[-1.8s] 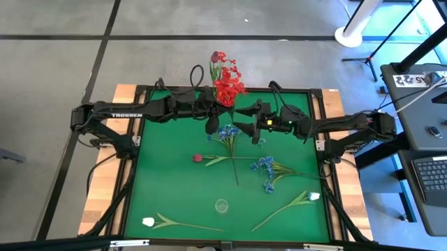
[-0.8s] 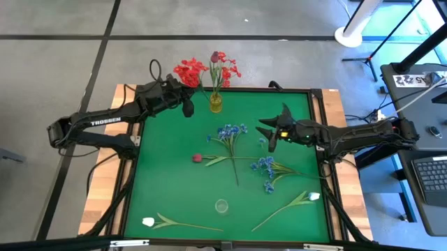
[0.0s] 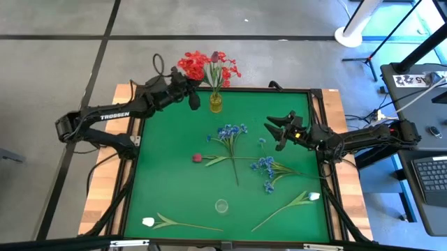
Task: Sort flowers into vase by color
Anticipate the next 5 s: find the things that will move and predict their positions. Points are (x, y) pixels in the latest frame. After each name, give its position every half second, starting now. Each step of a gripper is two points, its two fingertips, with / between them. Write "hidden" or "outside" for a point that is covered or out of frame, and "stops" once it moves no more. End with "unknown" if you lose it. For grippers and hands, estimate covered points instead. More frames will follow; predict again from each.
red flower bunch: (196, 68) (210, 68) (217, 74) stops
robot's left gripper: (205, 77)/(205, 77) (211, 79)/(211, 79) (214, 86)/(214, 86) (212, 86)/(214, 90) (201, 83)/(207, 91) (195, 115)/(196, 125) (195, 134)/(195, 144) (192, 141)/(192, 149) stops
robot's right gripper: (264, 124)/(267, 118) (264, 124)/(266, 118) (264, 124)/(266, 118) (263, 125)/(266, 119) (263, 125)/(266, 120) (263, 125)/(265, 119) (255, 138)/(258, 131) (280, 162)/(282, 155) (289, 173)/(292, 164) stops

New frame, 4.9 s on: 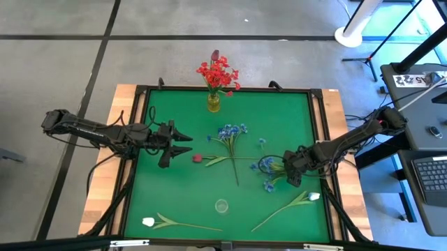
blue flower bunch: (273, 169) (270, 166) (260, 152) (250, 151) (244, 164) (237, 175) (230, 185) (223, 194) (226, 197) (229, 199) (230, 199)
robot's right gripper: (289, 176)/(293, 165) (289, 173)/(291, 169) (276, 165)/(276, 164) (255, 148)/(255, 147) (241, 170)/(241, 169) (229, 196)/(229, 195) (221, 195)/(221, 195) (220, 200)/(218, 191) (227, 197)/(224, 178) (240, 189)/(238, 171) (251, 158)/(256, 142)

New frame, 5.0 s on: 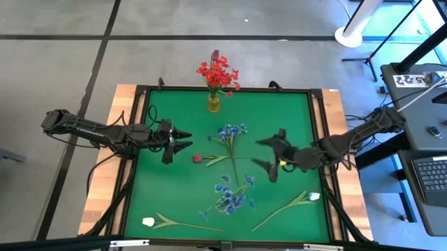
blue flower bunch: (230, 139) (230, 139) (230, 139) (230, 139) (227, 137) (230, 121) (228, 118) (227, 114) stops
robot's left gripper: (192, 136)/(192, 143) (192, 136)/(192, 143) (192, 136)/(192, 144) (192, 136)/(192, 143) (192, 136)/(192, 143) (191, 137)/(192, 144) (192, 134)/(190, 142) (202, 136)/(200, 145) (225, 127)/(224, 136) (227, 121)/(227, 135) (226, 113)/(227, 127)
robot's right gripper: (251, 158)/(256, 142) (246, 141)/(256, 132) (232, 145)/(241, 137) (226, 148)/(235, 140) (231, 143)/(233, 142) (238, 131)/(238, 131) (247, 129)/(247, 129) (235, 122)/(235, 122) (232, 126)/(232, 126) stops

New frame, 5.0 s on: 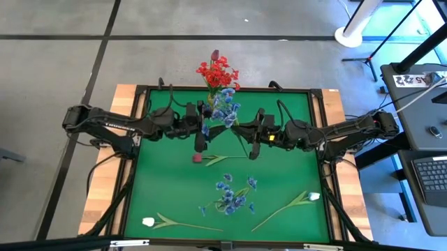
blue flower bunch: (225, 112) (224, 112) (223, 112) (225, 111) (209, 107) (176, 133) (191, 175) (205, 182) (213, 184) (213, 188) (212, 191)
robot's left gripper: (226, 113)/(227, 127) (229, 114)/(231, 126) (230, 118)/(230, 119) (229, 119)/(229, 119) (213, 116)/(213, 116) (181, 145)/(181, 145) (195, 183)/(195, 183) (207, 192)/(207, 192) (213, 188)/(212, 192) (211, 189)/(207, 203) (210, 188)/(205, 203)
robot's right gripper: (232, 126)/(232, 126) (232, 127)/(232, 126) (232, 127)/(232, 126) (235, 130)/(237, 121) (255, 136)/(256, 118) (258, 134)/(261, 120) stops

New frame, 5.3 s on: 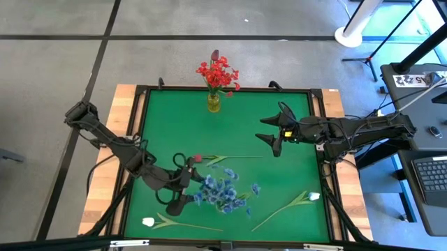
red tulip: (214, 159) (214, 159) (214, 159) (214, 159) (214, 159) (214, 159) (214, 159) (214, 157) (214, 146) (207, 130) (203, 116)
robot's left gripper: (209, 186)/(205, 201) (196, 188)/(193, 202) (189, 162)/(190, 176) (187, 155)/(188, 168) (190, 151)/(189, 161) (191, 151)/(190, 162) (189, 148)/(188, 159) (189, 147)/(187, 157) (189, 146)/(187, 156) (185, 139)/(182, 149) (189, 127)/(189, 138)
robot's right gripper: (256, 135)/(260, 121) (256, 135)/(260, 121) (255, 137)/(259, 124) (247, 153)/(250, 139) (236, 154)/(238, 141) (229, 161)/(231, 148) (233, 161)/(235, 150) (240, 160)/(242, 151) (243, 153)/(243, 152) (237, 141)/(237, 141) (230, 130)/(230, 130)

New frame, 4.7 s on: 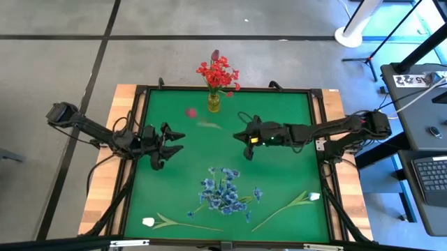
red tulip: (204, 121) (202, 113) (200, 113) (199, 111) (197, 111) (188, 102) (187, 85) (197, 79) (205, 79) (209, 82) (210, 84)
robot's left gripper: (185, 136)/(183, 147) (195, 122)/(197, 132) (215, 115)/(217, 126) (216, 115)/(218, 123) (217, 118)/(217, 118) (200, 105)/(200, 105) (194, 85)/(194, 85) (205, 81)/(205, 81) (208, 84)/(208, 84) (213, 91)/(213, 91) (211, 92)/(211, 92)
robot's right gripper: (234, 136)/(234, 136) (229, 130)/(229, 130) (229, 131)/(229, 131) (229, 132)/(229, 132) (229, 133)/(229, 131) (243, 128)/(247, 117) (248, 120)/(254, 111) stops

